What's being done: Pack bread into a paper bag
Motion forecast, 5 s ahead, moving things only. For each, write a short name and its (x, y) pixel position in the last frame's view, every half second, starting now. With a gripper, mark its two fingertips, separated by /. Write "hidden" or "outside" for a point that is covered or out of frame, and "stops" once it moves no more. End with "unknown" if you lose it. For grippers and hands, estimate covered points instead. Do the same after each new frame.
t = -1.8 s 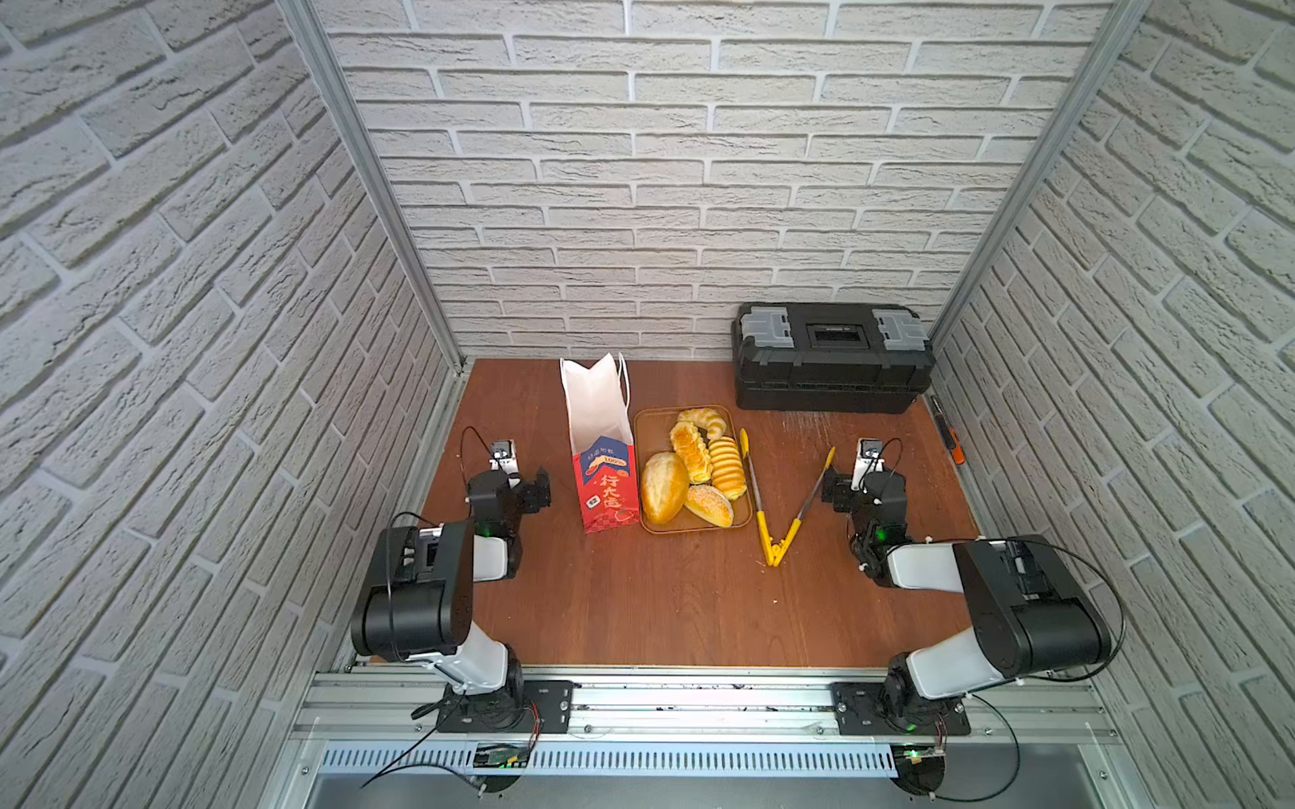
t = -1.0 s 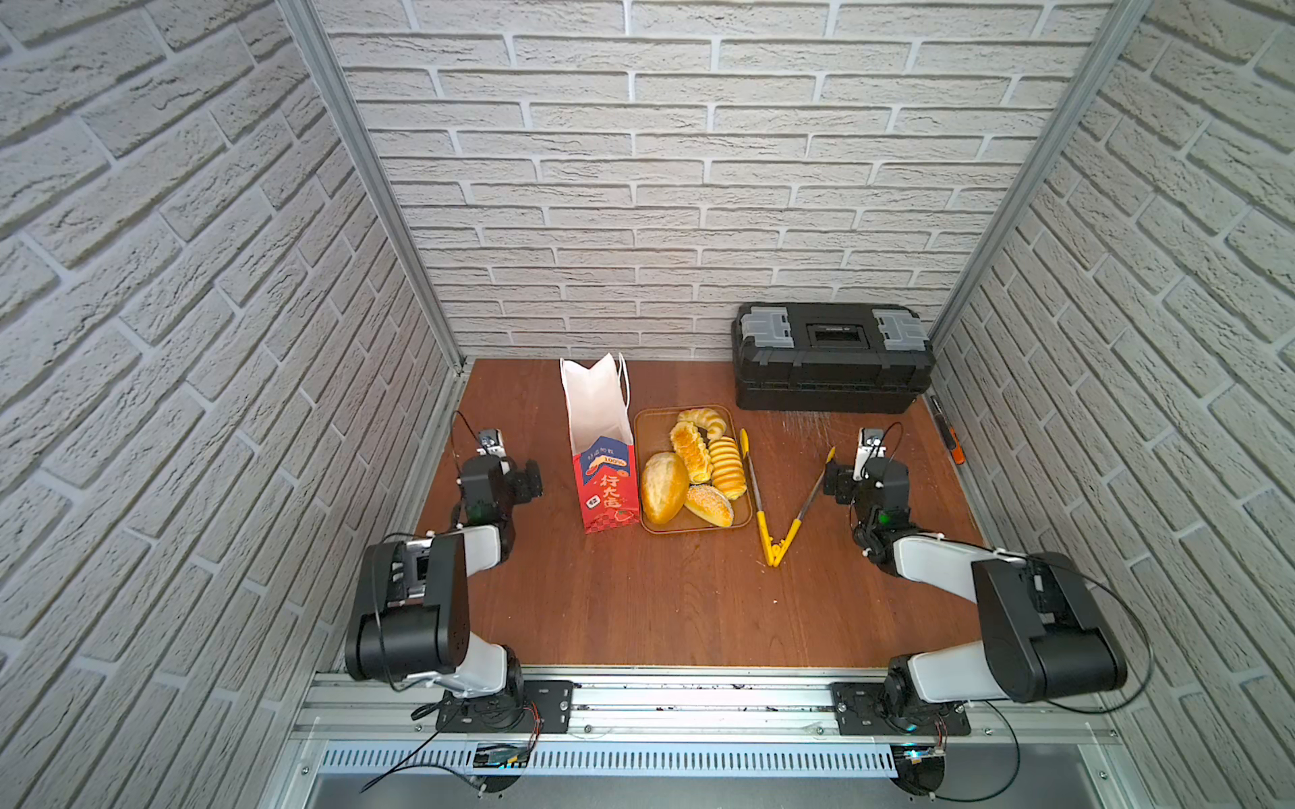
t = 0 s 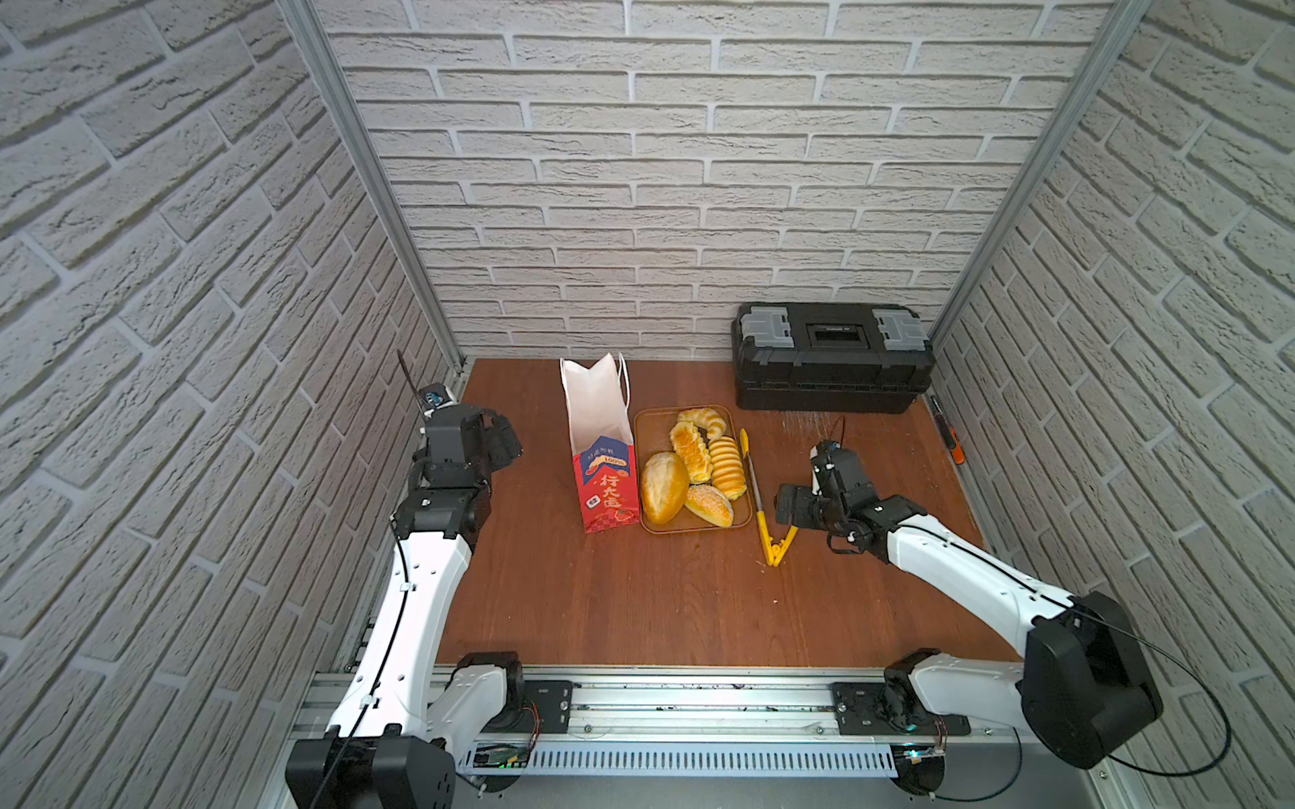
yellow-tipped tongs: (779, 506) (779, 506) (779, 506) (779, 506) (779, 506) (781, 502) (790, 496) (799, 489) (763, 481) (745, 477) (735, 472)
right gripper: (777, 520)/(781, 489) (760, 517)/(762, 485) (753, 516)/(770, 497) (755, 519)/(791, 515) (758, 524)/(798, 524) (760, 524)/(799, 524) (772, 522)/(805, 520) (786, 519)/(815, 514) (761, 508)/(789, 500) (743, 500)/(769, 491) (735, 495)/(759, 489)

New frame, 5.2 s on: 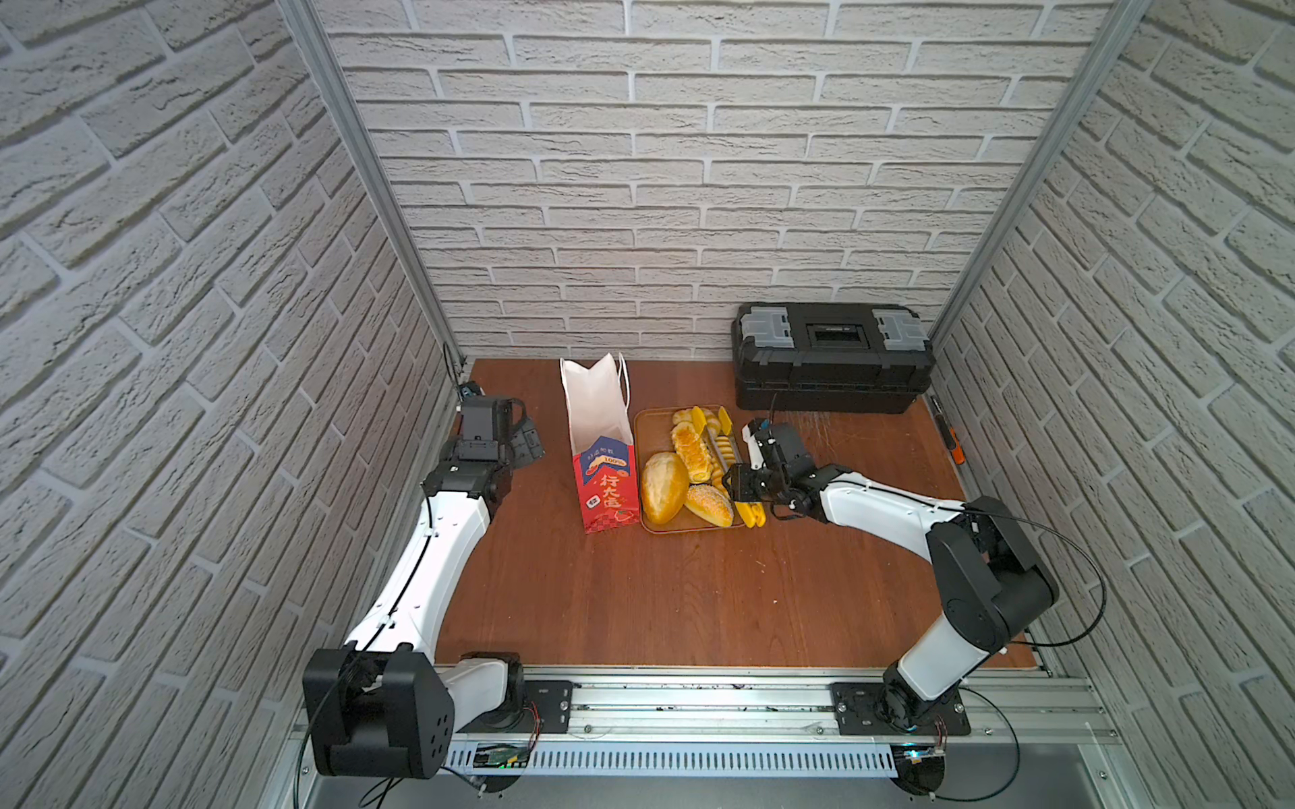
yellow-tipped tongs: (731, 469) (728, 467) (732, 453) (739, 406) (700, 424) (679, 439) (682, 442) (725, 436) (774, 467) (718, 518) (718, 526)
small croissant: (700, 421) (698, 420) (697, 402) (690, 340) (631, 358) (603, 376) hidden hidden hidden hidden hidden
right gripper: (732, 493)/(755, 487) (731, 491)/(750, 485) (735, 481)/(754, 474) (749, 451)/(768, 442) (718, 473)/(735, 460) (703, 489)/(719, 475) (705, 486)/(723, 472) (741, 481)/(762, 468) (775, 505)/(803, 497) (726, 544)/(751, 532) (722, 546)/(747, 534)

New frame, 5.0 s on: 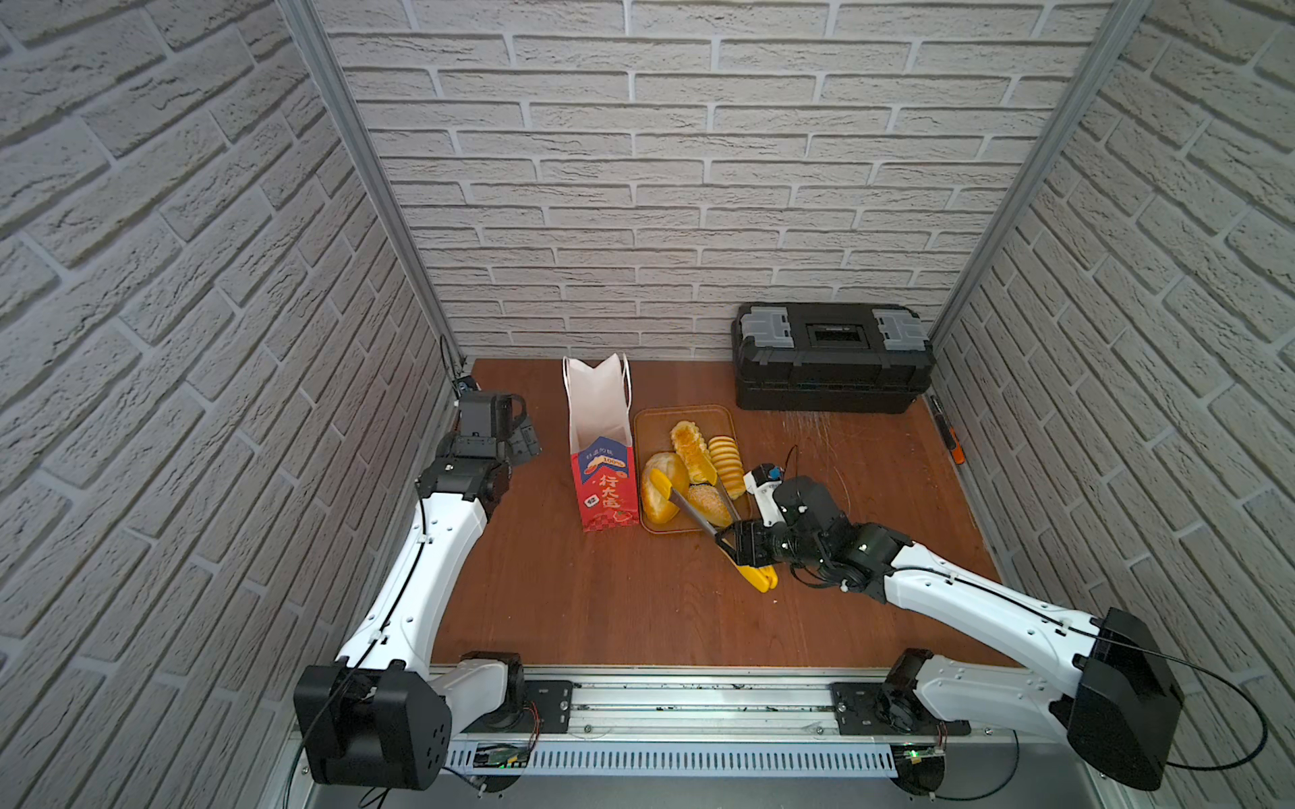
yellow-tipped tongs: (718, 526) (694, 568) (694, 568) (694, 568) (694, 568) (687, 565) (693, 562) (701, 558) (705, 556) (708, 561) (716, 560)
small oval bun: (708, 506) (702, 506) (702, 506) (702, 506) (702, 506) (702, 506) (694, 501) stops
large oval loaf: (664, 487) (662, 487) (662, 487) (662, 487) (662, 487) (662, 487) (663, 477) (663, 467) stops
right gripper: (722, 546)/(747, 534) (710, 538)/(724, 528) (698, 570)/(727, 555) (689, 605)/(725, 596) (682, 605)/(726, 595) (670, 596)/(713, 590) (682, 591)/(715, 584) (696, 585)/(722, 577) (705, 583)/(729, 573) (713, 590)/(730, 574) (726, 593)/(736, 572)

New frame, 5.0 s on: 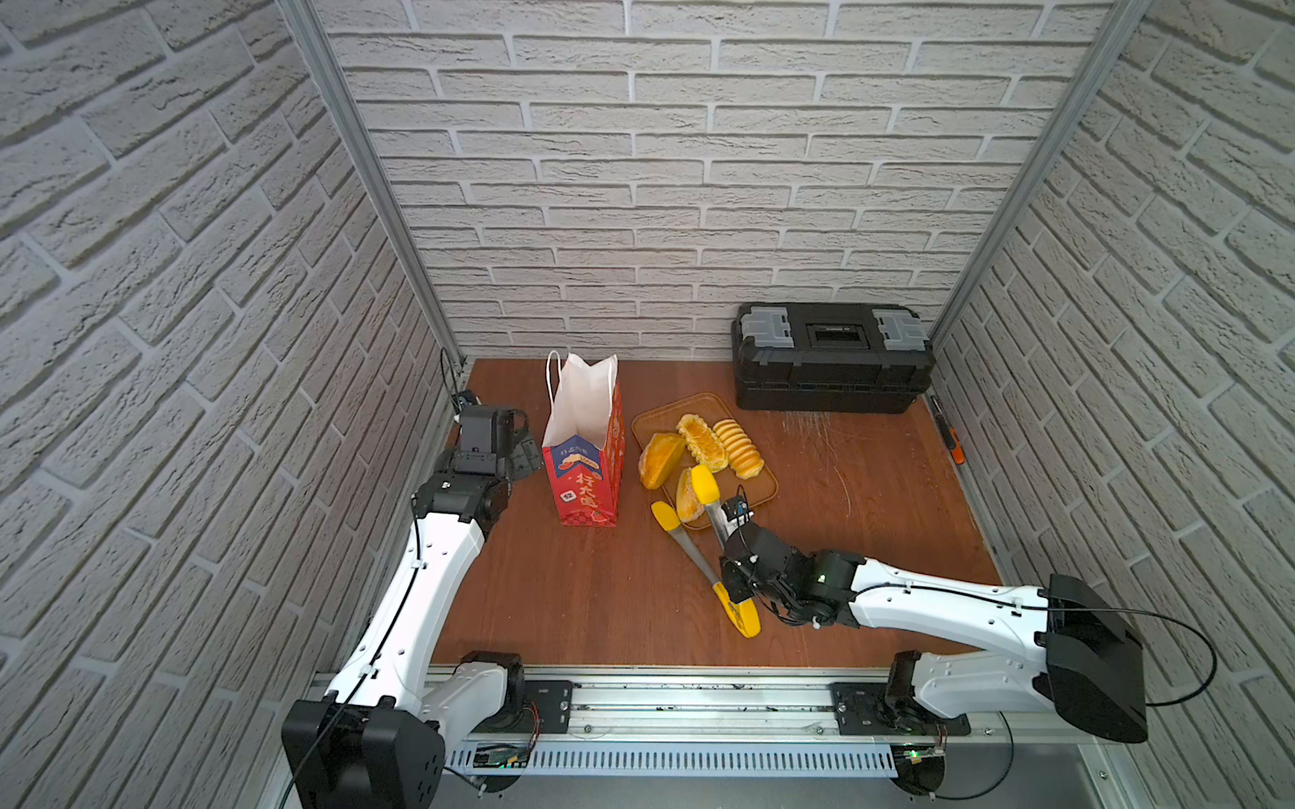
yellow-tipped tongs: (716, 560) (716, 550) (747, 520) (831, 481) (820, 493) (813, 491) (813, 491) (811, 487) (809, 481) (811, 483) (817, 473)
right gripper: (726, 593)/(736, 572) (732, 553)/(740, 541) (765, 519)/(771, 509) (851, 491)/(855, 481) (832, 498)/(836, 483) (791, 500)/(795, 469) (795, 512)/(828, 508) (787, 500)/(830, 498) (785, 496)/(830, 496) (797, 502)/(826, 500) (807, 498)/(838, 491)

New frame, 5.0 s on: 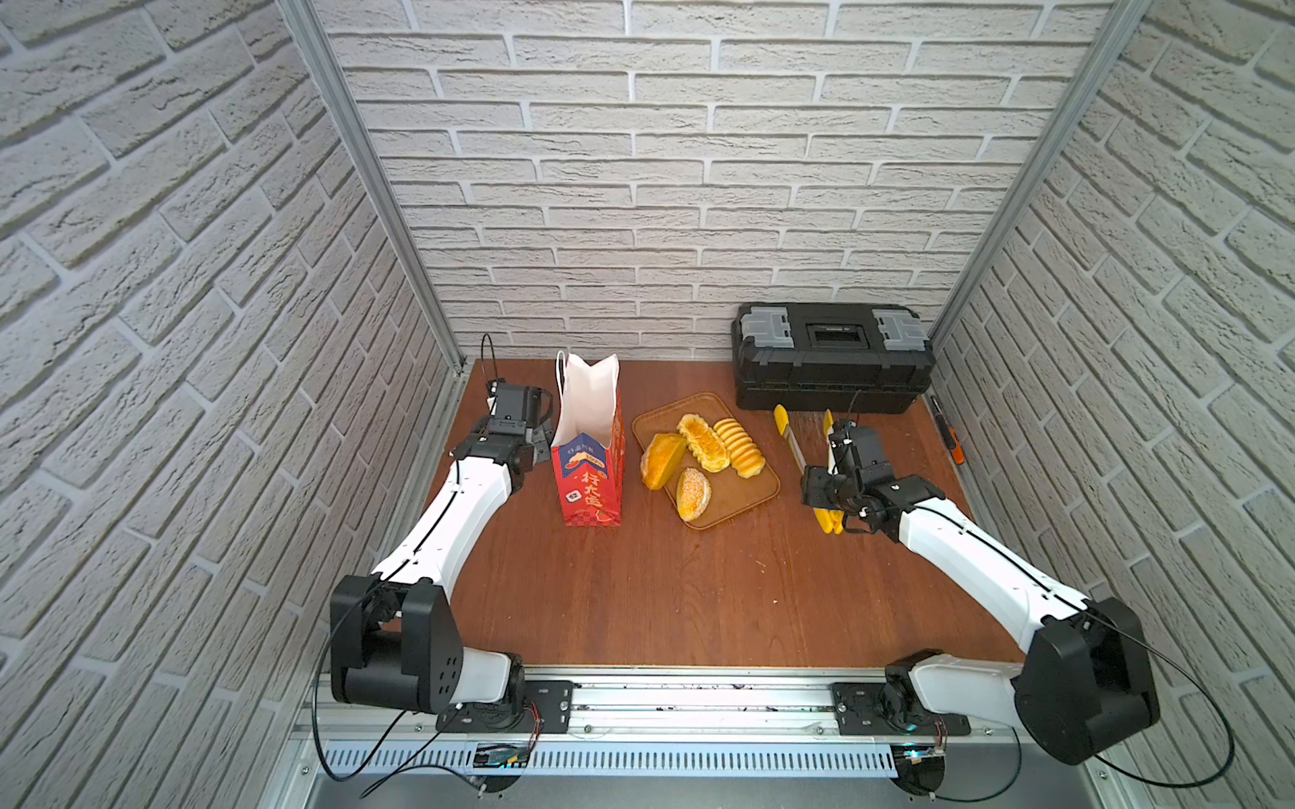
yellow-tipped tongs: (817, 473) (755, 516) (743, 538) (735, 546) (739, 524) (745, 477) (692, 433) (645, 457) stops
small oval bun: (692, 496) (692, 496) (696, 491) (700, 489) (699, 455) (697, 398) (617, 346) (571, 382) (583, 380) (589, 390) hidden
left gripper: (548, 423)/(552, 455) (548, 421)/(552, 451) (548, 421)/(552, 451) (548, 421)/(552, 451) (540, 421)/(545, 451) (528, 421)/(534, 450) stops
right gripper: (807, 498)/(838, 491) (753, 542)/(779, 530) (743, 566)/(769, 554) (735, 570)/(763, 560) (740, 552)/(767, 541) (751, 513)/(777, 501) (706, 481)/(731, 465) (660, 496)/(682, 479) stops

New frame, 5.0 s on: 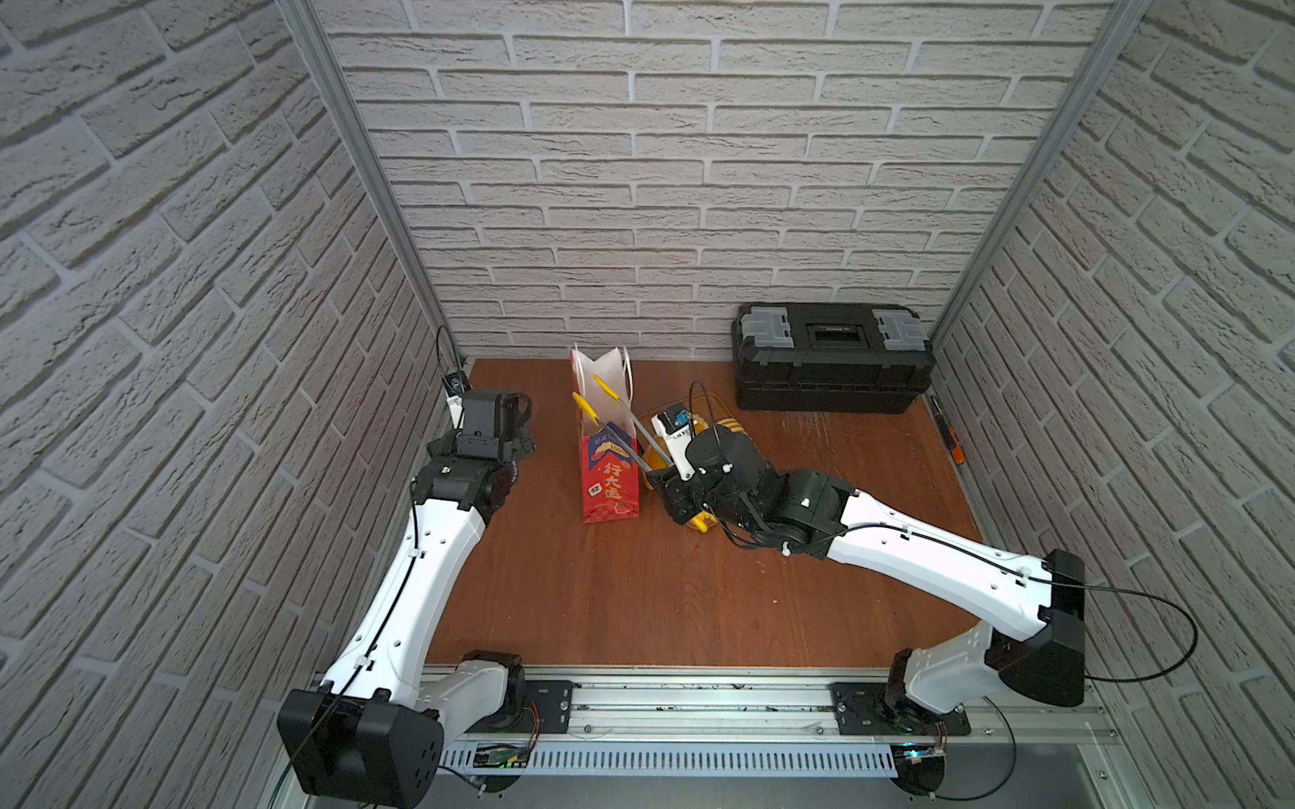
yellow-tipped tongs: (650, 459) (597, 473) (591, 531) (589, 554) (589, 554) (573, 566) (621, 522) (846, 467) (888, 503) (883, 532) (880, 538)
red and white paper bag: (607, 435) (595, 437) (583, 427) stops
right gripper: (658, 487)/(680, 471) (676, 465)/(694, 453) (664, 503)/(687, 492) (637, 549)/(662, 539) (600, 602)/(626, 590) (601, 615)/(615, 607) (658, 580)/(670, 572) (813, 534)/(828, 530) (818, 542)/(831, 538) (805, 529)/(824, 524) (879, 531)/(893, 517)

